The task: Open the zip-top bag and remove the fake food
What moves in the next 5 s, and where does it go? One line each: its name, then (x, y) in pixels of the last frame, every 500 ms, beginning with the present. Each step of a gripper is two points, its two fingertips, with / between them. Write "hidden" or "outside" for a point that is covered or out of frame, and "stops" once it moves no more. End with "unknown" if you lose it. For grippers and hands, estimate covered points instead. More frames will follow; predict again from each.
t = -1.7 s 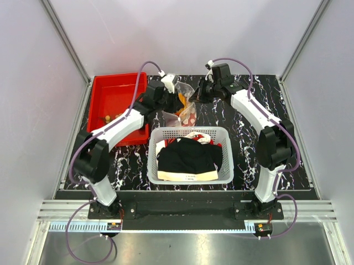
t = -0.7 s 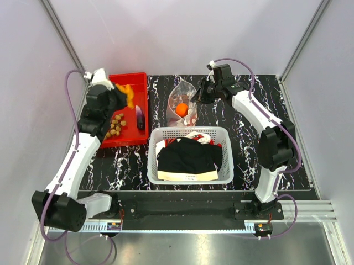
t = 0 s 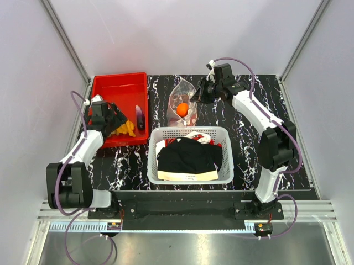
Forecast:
clear dotted zip-top bag: (182, 104) (181, 104) (177, 103) (168, 101) (173, 104) (174, 106) (174, 107) (174, 109) (172, 107) stops
fake watermelon slice: (187, 116) (189, 114) (185, 113) (172, 114) (178, 115) (179, 115) (179, 115) (178, 115) (175, 110) (175, 100) (173, 88)
fake orange: (183, 109) (183, 107) (179, 105) (170, 101) (174, 106) hidden hidden hidden hidden (170, 113) (170, 112)
robot's left gripper: (115, 125)/(126, 118) (161, 95)/(164, 95) (176, 95)/(177, 95) (173, 91)/(173, 91) (178, 100)/(179, 100) (179, 105)/(181, 105) (178, 112)/(184, 113) (182, 114)/(184, 114) (177, 110)/(178, 110) (180, 105)/(180, 105) (178, 86)/(179, 86)
robot's right gripper: (191, 100)/(191, 100) (186, 98)/(186, 98) (179, 87)/(179, 87) (176, 88)/(176, 88) (180, 96)/(180, 96) (180, 96)/(180, 96) (181, 96)/(181, 96) (183, 98)/(183, 98) (186, 97)/(186, 97) (187, 95)/(187, 95) (185, 99)/(185, 99)

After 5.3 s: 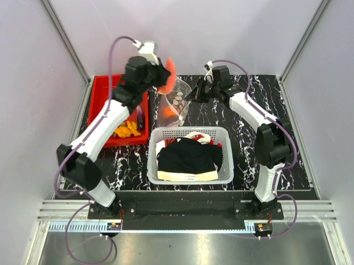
clear dotted zip-top bag: (174, 104) (180, 97) (173, 94) (173, 93) (174, 95) (174, 98) (176, 102) (177, 104) (177, 106) stops
fake watermelon slice: (168, 76) (129, 111) (128, 127) stops
dark red fake apple: hidden (191, 115) (178, 116) (181, 112) (179, 114) (179, 115) (178, 115) (176, 115) (173, 115) (172, 115) (171, 112)
fake orange: (170, 112) (187, 100) (176, 99) (178, 94) (175, 96) (176, 98) (183, 99) (184, 99) (182, 99) (182, 99) (179, 99)
robot's left gripper: (167, 72)/(168, 72) (128, 107)/(128, 106) (119, 115)/(132, 109) (162, 73)/(164, 73) (175, 88)/(175, 88) (175, 88)/(175, 88) (176, 100)/(179, 99) (174, 104)/(183, 104) (172, 109)/(183, 108) (172, 111)/(183, 111) (170, 106)/(181, 106)
robot's right gripper: (186, 99)/(186, 99) (183, 84)/(183, 84) (180, 81)/(180, 81) (178, 79)/(178, 79) (178, 79)/(178, 79) (176, 82)/(176, 82) (179, 87)/(179, 87) (181, 89)/(181, 89) (182, 91)/(182, 91) (182, 93)/(182, 93) (183, 94)/(183, 94)

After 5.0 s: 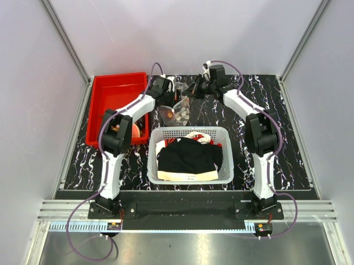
clear dotted zip-top bag: (175, 107) (167, 104) (166, 105) (171, 99) (180, 95) (179, 95) (177, 96) (175, 97) (174, 101) (172, 103) (174, 105)
dark red fake apple: (171, 113) (175, 98) (180, 91) (182, 80) (165, 90) (137, 108) (129, 112) (128, 113) hidden hidden hidden
fake orange: (181, 99) (160, 103) (162, 105) (170, 99) (175, 101) (175, 101) (174, 103) (173, 104) (175, 107) (176, 110) (179, 114)
robot's left gripper: (171, 109)/(181, 109) (173, 93)/(184, 95) (177, 84)/(185, 82) (187, 72)/(188, 69) (167, 82)/(166, 79) (132, 104)/(142, 98) (120, 112)/(133, 107) (138, 90)/(142, 89) (179, 81)/(179, 81) (176, 90)/(176, 90) (174, 96)/(176, 96)
robot's right gripper: (183, 94)/(183, 94) (184, 93)/(184, 93) (185, 95)/(185, 95) (188, 95)/(188, 95) (195, 92)/(195, 92) (194, 93)/(194, 93) (192, 94)/(192, 94) (187, 93)/(187, 93) (182, 93)/(182, 93) (179, 93)/(179, 93) (178, 92)/(178, 92)

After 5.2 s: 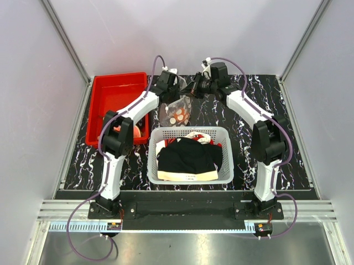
clear dotted zip-top bag: (175, 105) (176, 109) (178, 110) (178, 111) (173, 108) (172, 106) (178, 100) (187, 92) (200, 88) (200, 89) (189, 92)
fake orange: (180, 115) (181, 116) (181, 117) (177, 116) (177, 108) (182, 101) (176, 90) (155, 82) (124, 97) (118, 102) hidden
robot's left gripper: (176, 101)/(180, 101) (175, 106)/(185, 107) (177, 109)/(187, 110) (177, 114)/(186, 115) (177, 103)/(187, 104) (185, 98)/(192, 100) (193, 77)/(195, 78) (148, 66)/(157, 65) (118, 106)/(127, 101) (108, 99)/(122, 90) (130, 94)/(147, 89)
robot's right gripper: (180, 93)/(180, 93) (183, 97)/(183, 97) (185, 100)/(185, 100) (187, 103)/(187, 103) (187, 102)/(187, 102) (189, 99)/(189, 99) (191, 100)/(191, 100) (199, 82)/(199, 82) (211, 81)/(211, 81) (196, 83)/(201, 84) (186, 85)/(201, 87)

